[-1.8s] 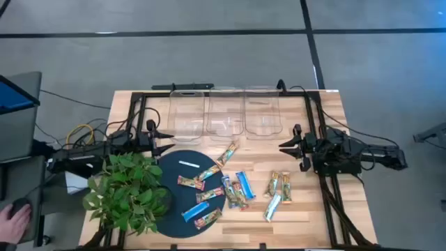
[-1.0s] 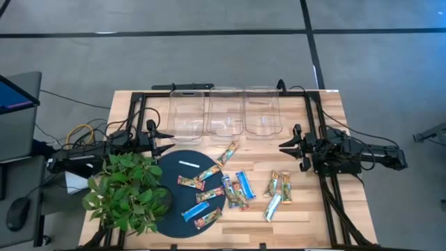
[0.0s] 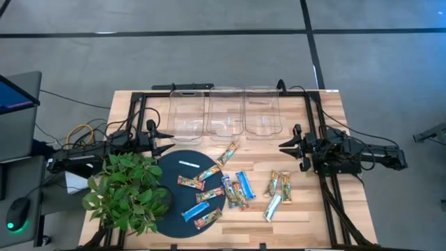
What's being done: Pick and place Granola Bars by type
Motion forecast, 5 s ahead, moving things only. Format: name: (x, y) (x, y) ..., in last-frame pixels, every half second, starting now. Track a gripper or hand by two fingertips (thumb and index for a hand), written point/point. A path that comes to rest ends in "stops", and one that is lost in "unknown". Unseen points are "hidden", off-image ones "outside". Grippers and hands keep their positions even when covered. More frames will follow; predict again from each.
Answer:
passer-by's right hand: outside outside outside outside outside outside outside (137, 38)/(135, 42) (178, 48)/(173, 52) (298, 59)/(294, 63) (366, 106)/(359, 109)
robot's left gripper: (175, 137)/(176, 145) (175, 137)/(176, 145) (175, 137)/(176, 145) (175, 137)/(176, 145) (175, 137)/(176, 144) (174, 138)/(173, 140) (175, 135)/(174, 136) (169, 131)/(167, 133) (169, 128)/(169, 133) (190, 134)/(190, 140) (201, 138)/(200, 145)
robot's right gripper: (279, 150)/(278, 147) (279, 150)/(278, 147) (279, 150)/(278, 147) (286, 142)/(285, 139) (301, 133)/(298, 130) (304, 127)/(301, 125) (303, 125)/(301, 123) (300, 126)/(297, 124) (298, 123)/(296, 122) (295, 123)/(294, 121) (292, 125)/(290, 123)

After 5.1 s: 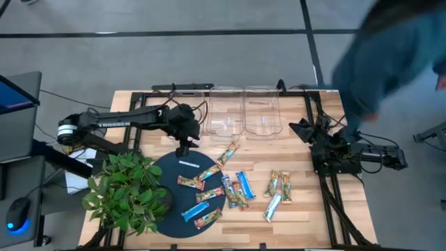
robot's left gripper: (199, 140)/(198, 147) (191, 140)/(191, 146) (192, 148)/(190, 154) (192, 162)/(189, 168) (190, 176)/(186, 182) (192, 178)/(189, 184) (192, 180)/(189, 186) (191, 180)/(188, 186) (192, 176)/(189, 183) stops
robot's right gripper: (289, 126)/(288, 124) (278, 138)/(277, 136) (260, 144)/(260, 141) (257, 142)/(257, 139) (258, 145)/(258, 142) stops

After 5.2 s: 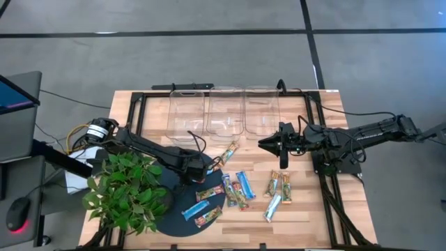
red-ended granola bar: (190, 179) hidden (201, 174) hidden hidden hidden (192, 102) (193, 108) (194, 111) (196, 115) (197, 116)
passer-by's left hand: outside outside outside outside outside outside (296, 75)/(300, 79) (236, 52)/(241, 56) (167, 53)/(173, 56) (96, 61)/(103, 62) (53, 66)/(61, 66)
robot's left gripper: (192, 177)/(191, 180) (192, 178)/(191, 180) (202, 172)/(201, 175) (203, 152)/(203, 154) (194, 114)/(195, 116) (186, 100)/(188, 101) (191, 102)/(194, 103) (194, 106)/(196, 106) (191, 111)/(194, 112) (191, 110)/(196, 112) (201, 110)/(206, 114)

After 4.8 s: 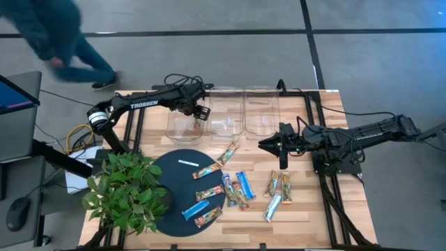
robot's left gripper: (193, 111)/(199, 113) (218, 122)/(219, 129) (217, 145)/(216, 153) (203, 133)/(203, 141) (180, 110)/(184, 118) (176, 113)/(179, 120) stops
robot's right gripper: (258, 146)/(258, 143) (259, 149)/(260, 146) (254, 169)/(254, 166) (234, 184)/(234, 181) (224, 184)/(224, 181) (226, 182)/(226, 179) (227, 188)/(226, 185) (218, 195)/(215, 185) (225, 187)/(224, 178) (225, 174)/(224, 167) (212, 171)/(211, 164)

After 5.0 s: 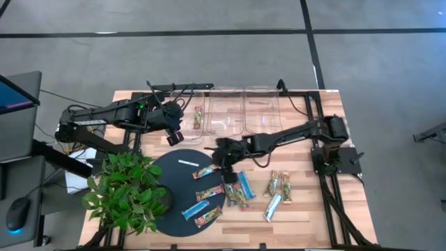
orange and light blue granola bar: (206, 171) (206, 171) (206, 171) (206, 171) (206, 171) (206, 172) (206, 172) (205, 171) (201, 170) (203, 153) (206, 125)
robot's right gripper: (212, 171)/(211, 164) (211, 176)/(209, 169) (211, 174)/(210, 164) (213, 174)/(211, 165) (215, 172)/(214, 164) (217, 175)/(216, 169) (217, 175)/(217, 170) (213, 175)/(212, 170) (213, 172)/(212, 167) (213, 159)/(213, 154) (218, 139)/(220, 135)

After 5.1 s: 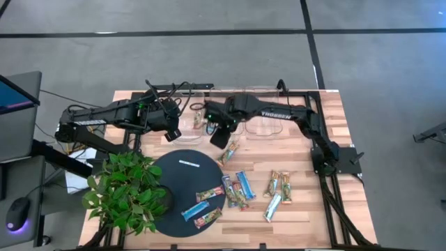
orange and light blue granola bar: (207, 119) hidden hidden hidden hidden hidden hidden (225, 123) hidden hidden (224, 126)
robot's left gripper: (172, 107)/(176, 114) (172, 107)/(176, 114) (175, 106)/(180, 113) (176, 106)/(181, 113) (176, 106)/(181, 113) (176, 106)/(180, 113) (176, 106)/(181, 113) (176, 106)/(180, 113) (176, 106)/(181, 113) (181, 111)/(185, 118) (198, 120)/(202, 127)
robot's right gripper: (222, 135)/(224, 131) (233, 117)/(236, 113) (223, 112)/(227, 110) (227, 112)/(231, 110) (226, 113)/(231, 112) (220, 115)/(225, 114) (224, 115)/(229, 114) (221, 118)/(231, 114) (217, 125)/(223, 116) (232, 136)/(236, 124) (254, 123)/(259, 108)

